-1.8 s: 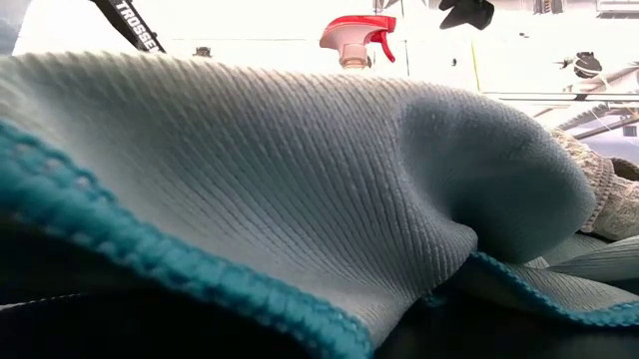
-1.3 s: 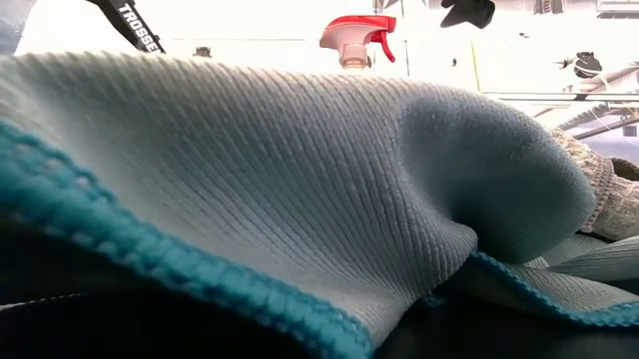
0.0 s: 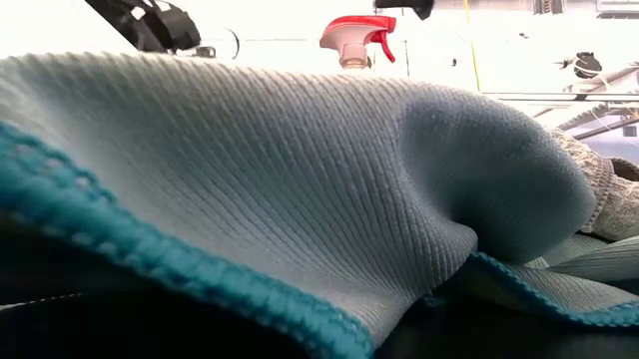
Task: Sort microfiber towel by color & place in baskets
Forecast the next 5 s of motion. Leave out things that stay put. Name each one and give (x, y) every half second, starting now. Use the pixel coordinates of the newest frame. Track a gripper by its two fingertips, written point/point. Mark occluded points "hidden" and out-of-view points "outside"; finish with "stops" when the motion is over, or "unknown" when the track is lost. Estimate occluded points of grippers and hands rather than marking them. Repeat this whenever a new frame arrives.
gray microfiber towel: hidden hidden (238, 62) (252, 55) (267, 49) (271, 46) (290, 41) (324, 35) (361, 36) (397, 44) (420, 62)
robot's left gripper: (216, 127)/(217, 127) (218, 81)/(219, 80) (238, 37)/(238, 36) (247, 3)/(247, 2) outside outside (259, 21)/outside (259, 23)/outside (257, 28)/outside stops
robot's right gripper: outside/(378, 6) outside/(321, 17) (278, 15)/(288, 44) (270, 14)/(282, 43) (264, 23)/(273, 46) (268, 33)/(269, 36) (288, 20)/(288, 20) outside outside (381, 13)/(381, 13) (398, 41)/(398, 41)

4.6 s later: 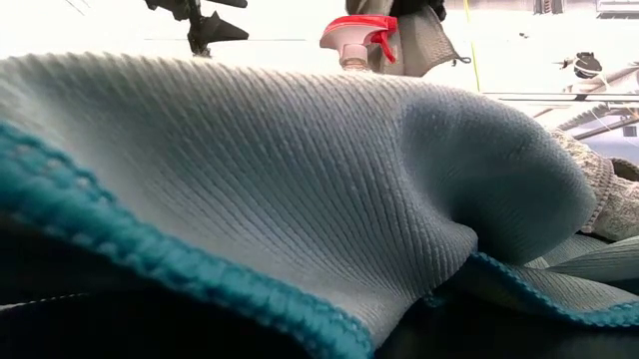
gray microfiber towel: (404, 46) (424, 66) (441, 91) hidden hidden hidden hidden hidden hidden hidden hidden
robot's right gripper: (386, 20)/(386, 20) (403, 46)/(403, 47) (417, 82)/(417, 82) (430, 122)/(430, 122) (447, 155)/(447, 155) (433, 151)/(442, 154) (427, 119)/(438, 124) (428, 145)/(428, 145) (427, 194)/(427, 194) (421, 177)/(422, 178) (423, 105)/(430, 112)

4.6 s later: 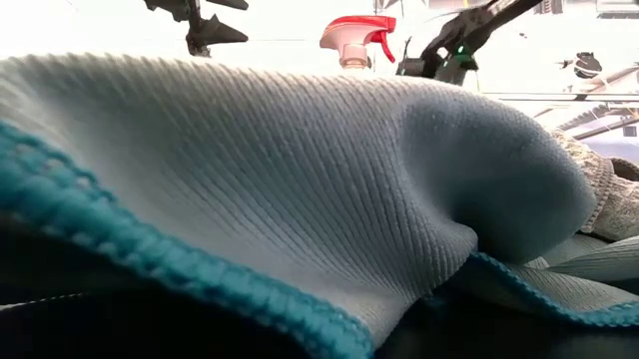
smooth teal-edged towel: hidden hidden hidden hidden hidden hidden hidden hidden hidden (260, 52) (220, 26)
robot's left gripper: (254, 35)/(254, 4) (258, 41)/(257, 11) (283, 96)/(288, 77) (293, 162)/(303, 159) (300, 198)/(309, 197) (308, 171)/(308, 171) (306, 140)/(306, 140) (301, 97)/(301, 97) (288, 50)/(288, 50) outside outside
robot's right gripper: (419, 164)/(421, 165) (426, 91)/(433, 99) (434, 43)/(439, 60) (433, 29)/(436, 48) stops

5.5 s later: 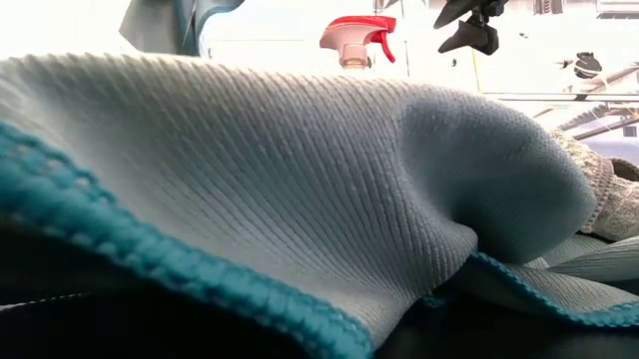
smooth teal-edged towel: (176, 20) (178, 16) (156, 20) (148, 17) (117, 14) (77, 17) (60, 12) (51, 8) (35, 14) (22, 18) hidden

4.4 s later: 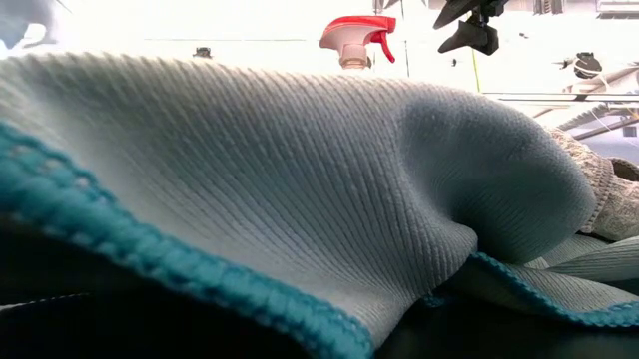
robot's left gripper: outside outside outside outside outside outside (145, 11)/outside (148, 60)/(139, 52) (138, 103)/(131, 96) (129, 137)/(124, 131) (128, 160)/(132, 152)
robot's right gripper: (434, 30)/(439, 50) (434, 30)/(439, 50) (432, 28)/(436, 48) (424, 21)/(428, 41) (424, 21)/(429, 42) (424, 21)/(429, 42) (424, 26)/(430, 46) (422, 31)/(429, 50) stops

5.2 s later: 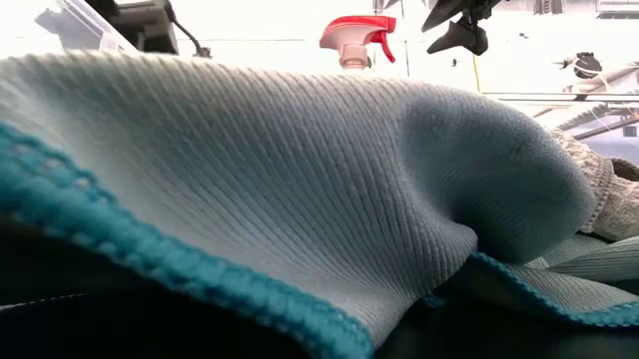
textured blue towel: hidden hidden hidden hidden hidden hidden (148, 23) hidden hidden hidden (12, 2)
robot's left gripper: (133, 174)/(142, 168) (132, 208)/(140, 209) (144, 228)/(146, 229) (146, 228)/(146, 228) (162, 190)/(161, 190) (185, 97)/(184, 95) outside outside outside outside outside

